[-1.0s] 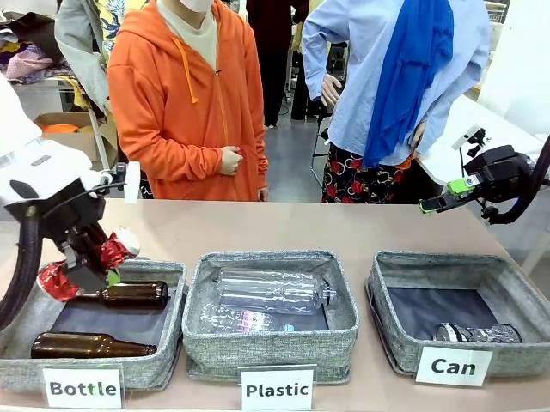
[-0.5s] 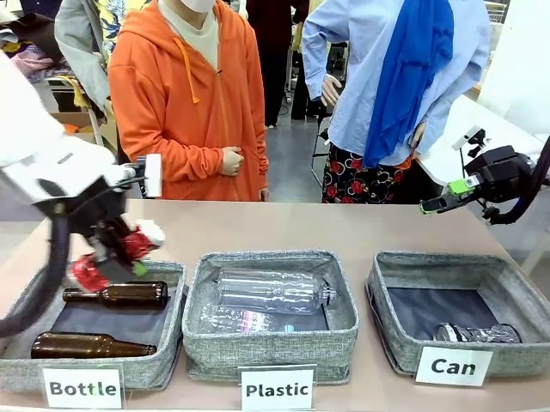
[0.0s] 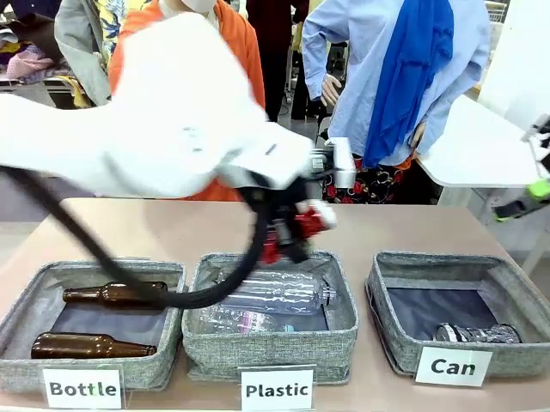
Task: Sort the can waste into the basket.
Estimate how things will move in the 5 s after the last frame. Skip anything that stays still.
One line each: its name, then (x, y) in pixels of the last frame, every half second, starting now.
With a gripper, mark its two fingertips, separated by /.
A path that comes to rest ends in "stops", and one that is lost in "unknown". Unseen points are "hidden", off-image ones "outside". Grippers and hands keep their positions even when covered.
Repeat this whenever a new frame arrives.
crushed red can: (292, 233) (412, 256) (461, 273) (463, 285) (465, 298) (465, 294) (459, 291) stops
robot's left gripper: (303, 254)/(302, 251) (447, 271)/(447, 267) (482, 282)/(481, 278) (477, 292)/(475, 271) (479, 294)/(476, 270) (475, 295)/(470, 256) (446, 276)/(439, 240) (354, 239)/(334, 210) (203, 197)/(175, 199) (84, 144)/(84, 177) (72, 138)/(79, 172)
robot's right gripper: (489, 216)/(520, 192) outside outside outside outside outside outside (484, 212)/(477, 194) (402, 214)/(398, 191) (399, 205)/(413, 168) (396, 208)/(410, 170)

